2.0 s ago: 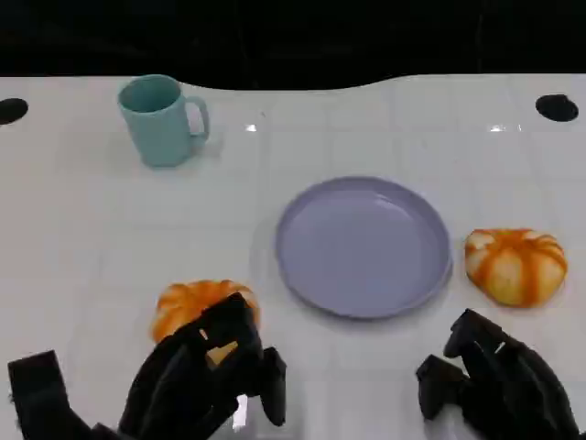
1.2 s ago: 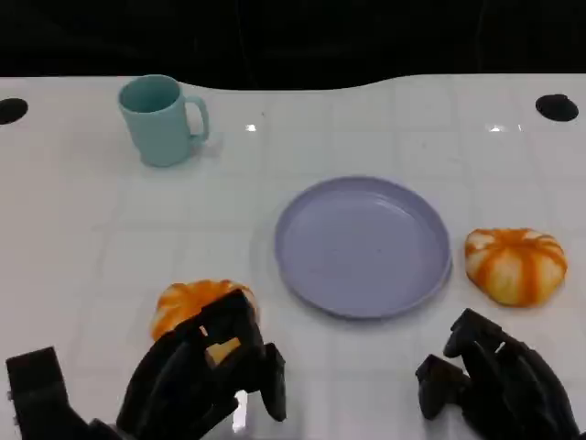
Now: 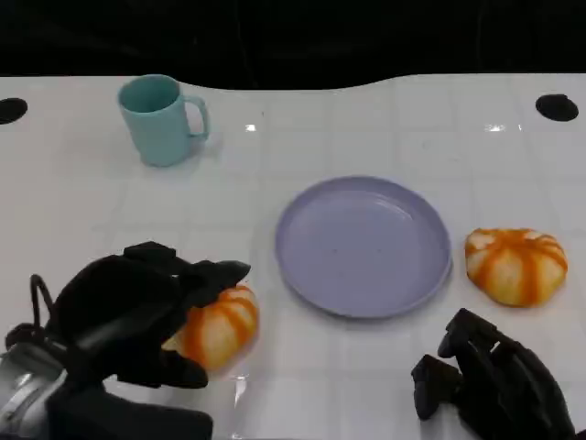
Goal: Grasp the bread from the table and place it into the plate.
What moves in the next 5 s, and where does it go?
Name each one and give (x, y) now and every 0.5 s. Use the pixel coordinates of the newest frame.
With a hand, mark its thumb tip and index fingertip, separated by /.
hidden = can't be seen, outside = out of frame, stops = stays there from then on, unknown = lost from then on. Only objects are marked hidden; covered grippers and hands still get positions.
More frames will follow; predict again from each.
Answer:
orange-striped ring bread: (206, 325) (206, 325) (205, 318) (212, 275) (234, 234) (255, 250) (264, 257) stops
left robot hand: (204, 379)/(248, 269) (210, 362)/(241, 277) (216, 334)/(233, 286) (220, 294)/(223, 262) (233, 247)/(240, 224) (265, 211)/(275, 203) (259, 236)/(279, 199) (229, 302)/(261, 208) (220, 333)/(253, 221) (227, 327)/(259, 220) (241, 317)/(272, 221)

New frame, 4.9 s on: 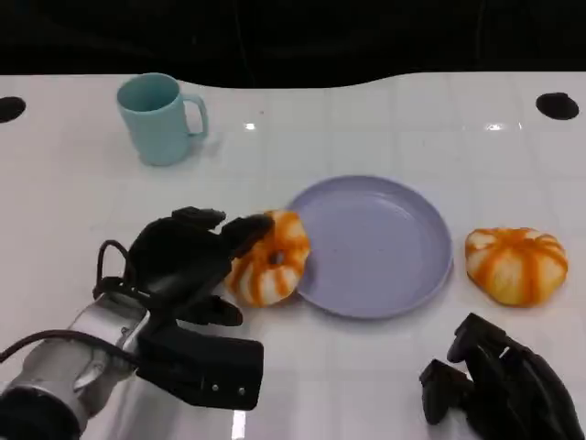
orange-striped ring bread: (264, 257) (260, 252) (257, 241) (254, 230) (261, 215) (306, 191) (341, 199) (343, 200) (343, 204) (329, 234) (337, 228)
purple plate: (363, 247) (361, 248) (355, 242) (348, 235) (343, 230) stops
left robot hand: (240, 319)/(272, 222) (246, 308)/(274, 220) (248, 293)/(270, 223) (250, 278)/(265, 225) (260, 260)/(270, 221) (300, 236)/(313, 195) (332, 243)/(348, 199) (328, 263)/(350, 197) (322, 282)/(351, 199) (309, 276)/(337, 225) (325, 269)/(349, 208)

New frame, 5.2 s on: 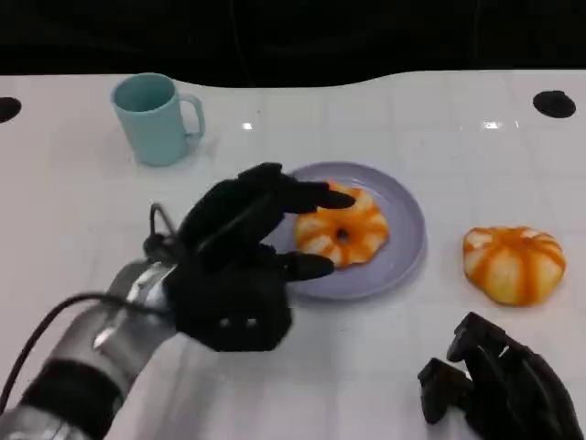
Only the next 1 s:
left robot hand: (331, 267)/(353, 201) (289, 308)/(289, 263) (283, 425)/(263, 357)

